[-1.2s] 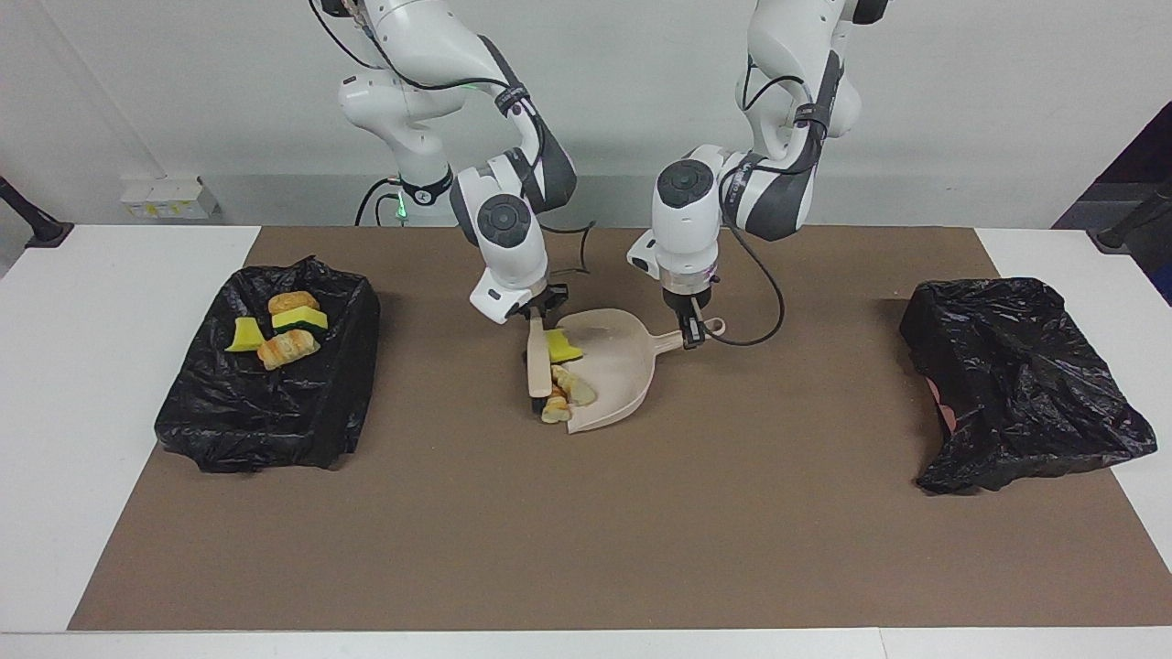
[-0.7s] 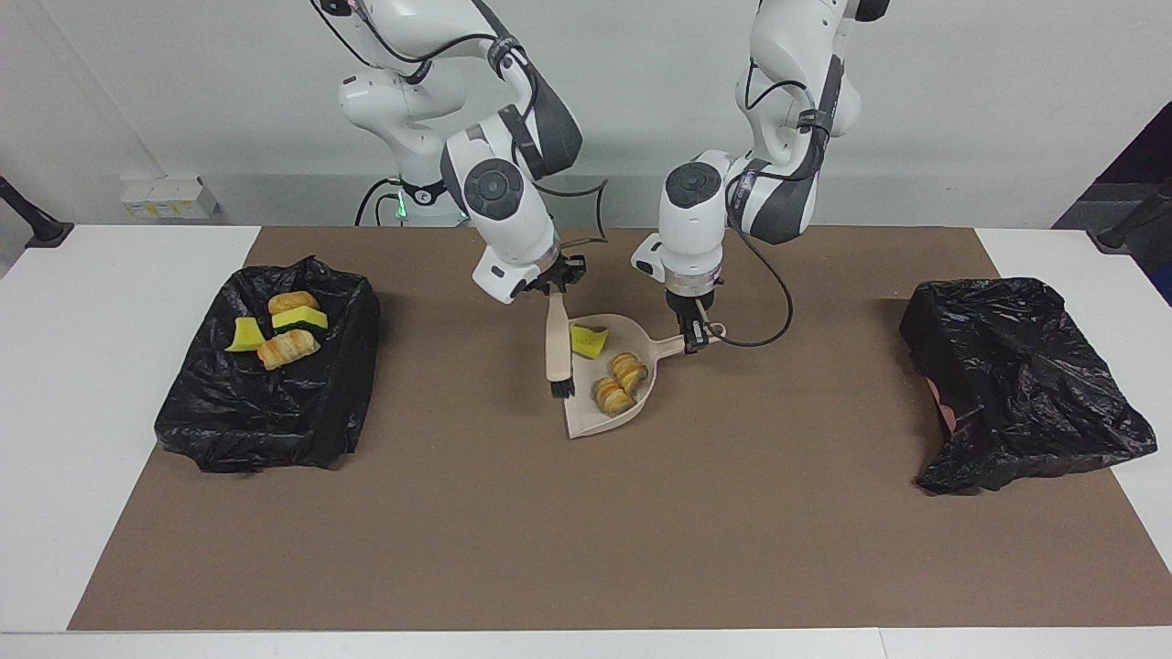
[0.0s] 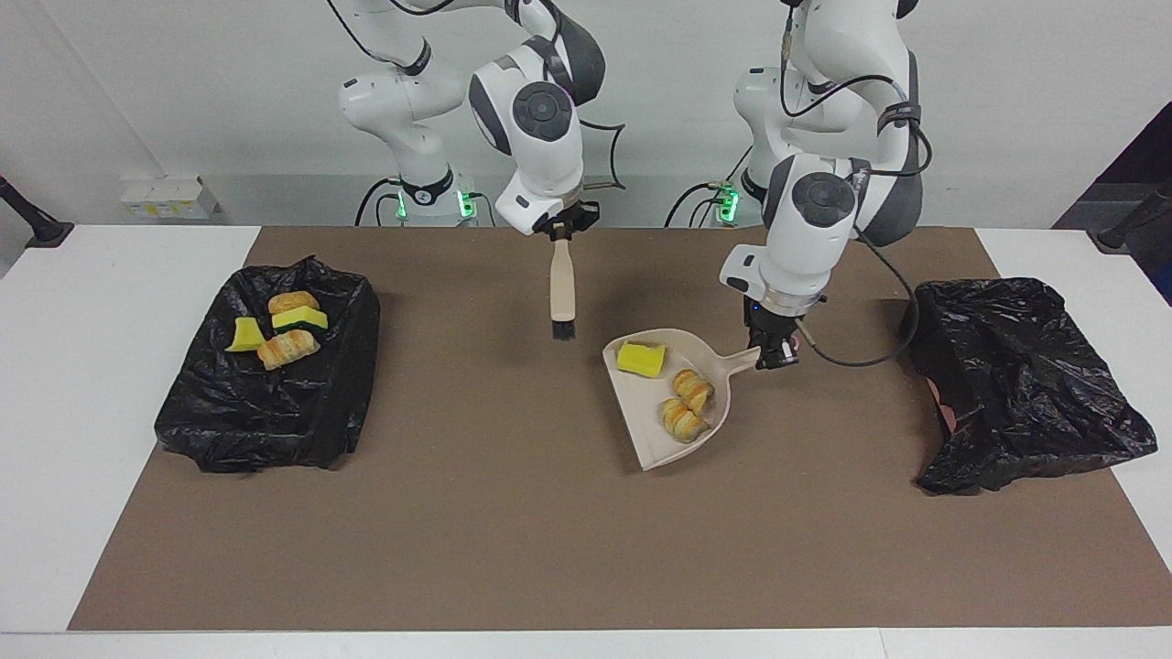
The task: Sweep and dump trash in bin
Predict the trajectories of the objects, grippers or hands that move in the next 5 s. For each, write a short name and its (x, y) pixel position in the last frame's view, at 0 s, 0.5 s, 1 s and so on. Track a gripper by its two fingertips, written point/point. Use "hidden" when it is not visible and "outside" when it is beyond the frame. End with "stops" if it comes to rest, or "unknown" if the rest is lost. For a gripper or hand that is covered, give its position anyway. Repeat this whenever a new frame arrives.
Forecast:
beige hand brush: (562, 278) (602, 276) stops
beige dustpan: (670, 392) (739, 388) (829, 374) (945, 322) (1019, 305) (1094, 333) (1112, 350) (1132, 318) (1086, 322) (1010, 348) (907, 370)
yellow sponge: (641, 359) (703, 352) (796, 337) (917, 289) (988, 275) (1062, 306) (1020, 330) (1018, 333) hidden hidden (1018, 333)
bread roll piece: (690, 390) (759, 386) (850, 374) (961, 326) (1035, 307) (1114, 332) (1013, 372) (1002, 375) (1002, 375) hidden (1002, 375)
small croissant: (681, 419) (750, 419) (842, 405) (954, 353) (1024, 334) (1100, 364) (1051, 412) stops
robot's left gripper: (753, 352)/(761, 366) (829, 344)/(839, 360) (924, 334)/(936, 350) (1038, 294)/(1049, 310) (1128, 267)/(1140, 282) outside outside outside outside (1031, 249)/(1055, 254) (889, 274)/(910, 276)
robot's right gripper: (553, 238)/(567, 238) (593, 240)/(606, 239) (603, 251)/(616, 251) (595, 255)/(616, 256) (562, 285)/(610, 289) (481, 319)/(533, 328) (467, 318)/(521, 326) (407, 307)/(466, 313) (343, 247)/(406, 254) (258, 206)/(320, 213) (262, 211)/(327, 216)

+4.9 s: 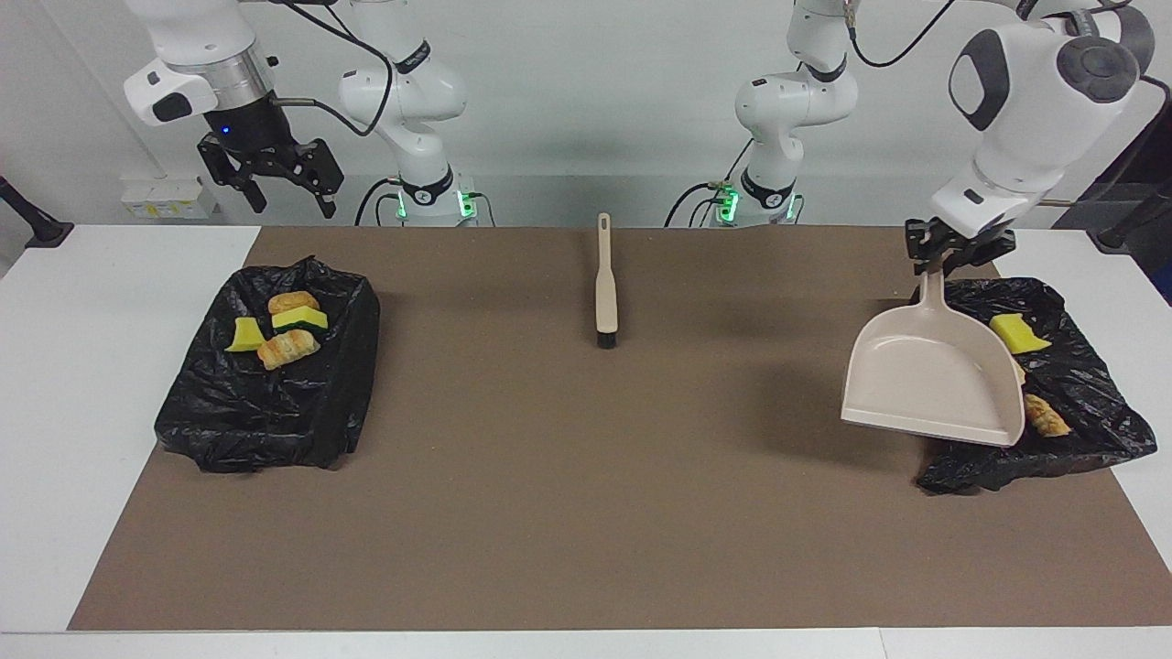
beige dustpan: (934, 368) (775, 379) (690, 414) (627, 441) stops
robot's left gripper: (915, 271)/(937, 273) (752, 288)/(772, 289) (666, 334)/(684, 336) (617, 362)/(635, 363) (631, 359)/(683, 360) (719, 378)/(772, 371) (849, 349)/(904, 342) (908, 302)/(966, 299) (908, 265)/(969, 263) (888, 256)/(949, 257) (882, 251)/(945, 256)
robot's right gripper: (264, 210)/(328, 215) (254, 214)/(321, 216) (235, 213)/(301, 217) (240, 213)/(307, 217) (240, 213)/(306, 217) (237, 213)/(303, 216) (237, 212)/(303, 216) (244, 213)/(310, 216) (233, 213)/(298, 217) (246, 213)/(312, 216) (247, 213)/(313, 216)

